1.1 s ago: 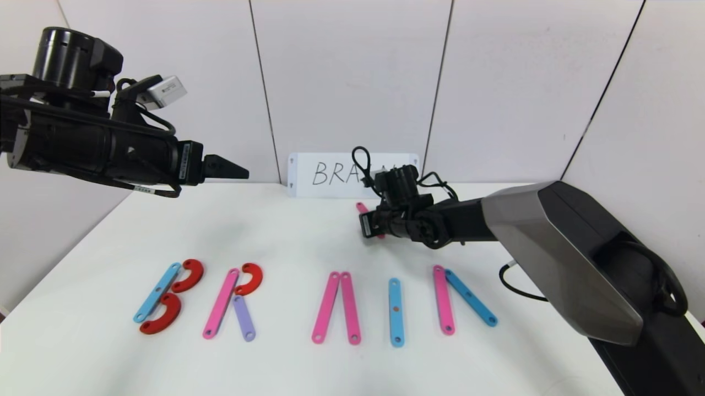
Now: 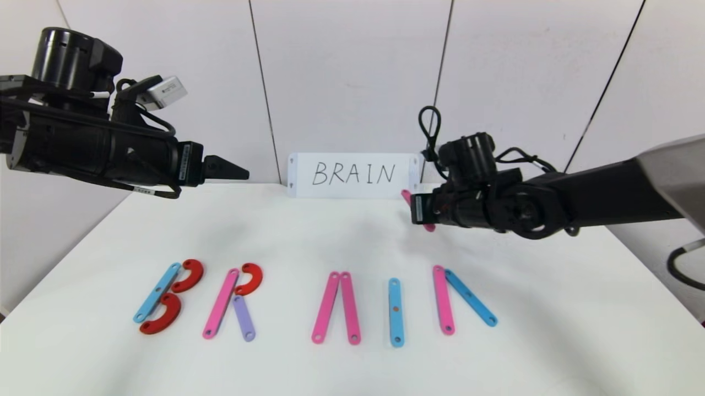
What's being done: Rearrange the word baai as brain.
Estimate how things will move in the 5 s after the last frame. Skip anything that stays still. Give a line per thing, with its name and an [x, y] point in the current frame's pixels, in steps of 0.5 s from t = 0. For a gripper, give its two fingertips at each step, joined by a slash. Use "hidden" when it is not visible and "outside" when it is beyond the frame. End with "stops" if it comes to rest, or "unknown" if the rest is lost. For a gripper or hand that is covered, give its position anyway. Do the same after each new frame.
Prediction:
pink stick: [419, 210] [466, 237] [489, 268] [490, 277] [491, 285] [491, 289] stops
robot's left gripper: [199, 175]/[243, 175] [200, 176]/[244, 176] [201, 176]/[245, 176] [201, 176]/[245, 176] [201, 176]/[245, 176] [203, 176]/[246, 177] [202, 176]/[246, 176] [202, 175]/[246, 176] [198, 174]/[242, 175] [164, 196]/[213, 200] [43, 266]/[102, 292]
robot's right gripper: [421, 208]/[426, 207] [467, 234]/[474, 234] [488, 265]/[495, 265] [490, 280]/[497, 281] [490, 282]/[497, 283] [482, 284]/[506, 287] [470, 276]/[520, 282] [469, 259]/[519, 262] [492, 241]/[542, 235] [580, 258]/[638, 246] outside

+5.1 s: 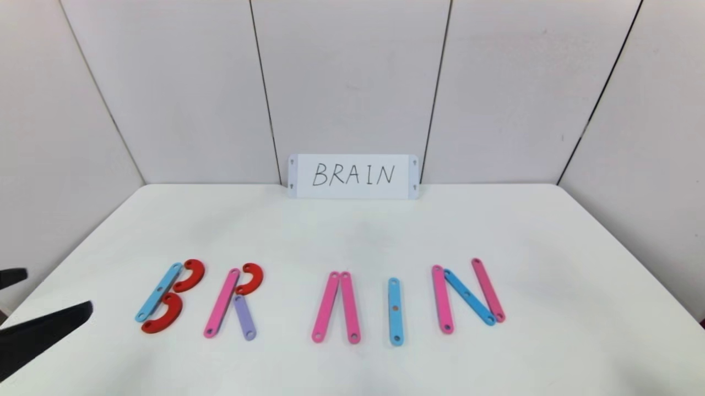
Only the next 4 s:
robot's left gripper: [20, 279]/[83, 307] outside outside outside outside stops

